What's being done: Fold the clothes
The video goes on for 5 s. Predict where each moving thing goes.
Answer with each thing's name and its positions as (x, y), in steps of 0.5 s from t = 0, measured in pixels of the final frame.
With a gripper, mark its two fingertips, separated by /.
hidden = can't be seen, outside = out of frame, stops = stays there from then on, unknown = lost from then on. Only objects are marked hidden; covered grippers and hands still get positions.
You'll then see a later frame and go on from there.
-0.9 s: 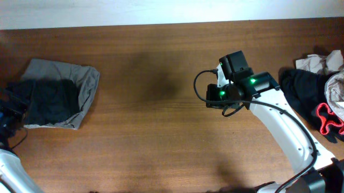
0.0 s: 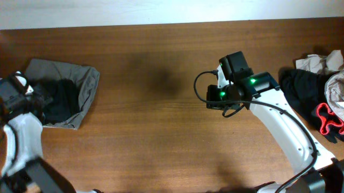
robot's left gripper: (38, 95)/(38, 95) (47, 91)/(50, 90) (51, 50)/(67, 48) (79, 48)/(115, 66) (70, 59)/(109, 77) (75, 82)/(111, 98) stops
robot's right gripper: (209, 103)/(209, 103) (209, 105)/(210, 105) (216, 79)/(216, 79) (234, 73)/(267, 64) (235, 73)/(271, 64) (226, 85)/(259, 74) (284, 110)/(328, 107) (260, 124)/(294, 123) (243, 131)/(272, 129) (235, 136)/(261, 131) (235, 136)/(261, 131)

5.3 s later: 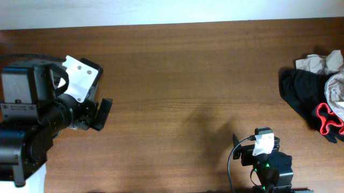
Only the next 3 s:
robot's left gripper: (75, 85)/(111, 101) (75, 86)/(110, 103) (79, 92)/(113, 104) (90, 122)/(120, 131) (94, 125)/(123, 133) stops

